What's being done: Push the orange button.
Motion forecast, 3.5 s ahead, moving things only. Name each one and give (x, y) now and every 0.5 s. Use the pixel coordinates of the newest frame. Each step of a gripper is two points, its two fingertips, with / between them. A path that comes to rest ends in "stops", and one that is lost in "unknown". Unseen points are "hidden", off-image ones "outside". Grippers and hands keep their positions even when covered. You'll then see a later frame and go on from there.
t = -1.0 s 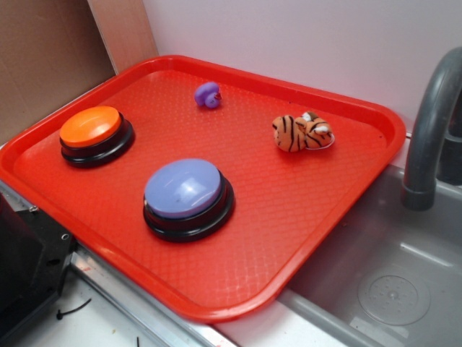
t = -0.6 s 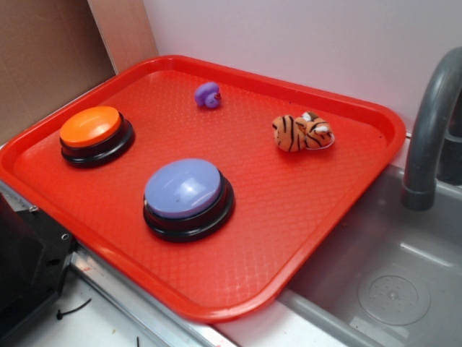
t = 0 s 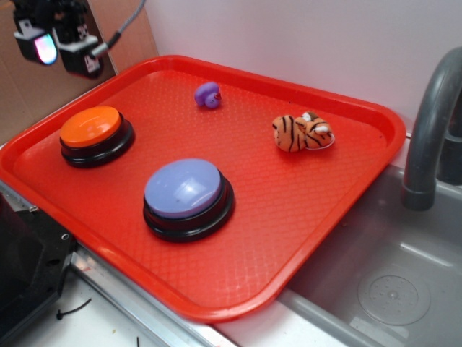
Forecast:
robot's right gripper: (55, 67)/(93, 77) (58, 116)/(90, 130) (58, 107)/(92, 121) (73, 117)/(105, 134) (68, 97)/(101, 112) (55, 61)/(91, 73) (37, 45)/(74, 55) (34, 33)/(70, 43)

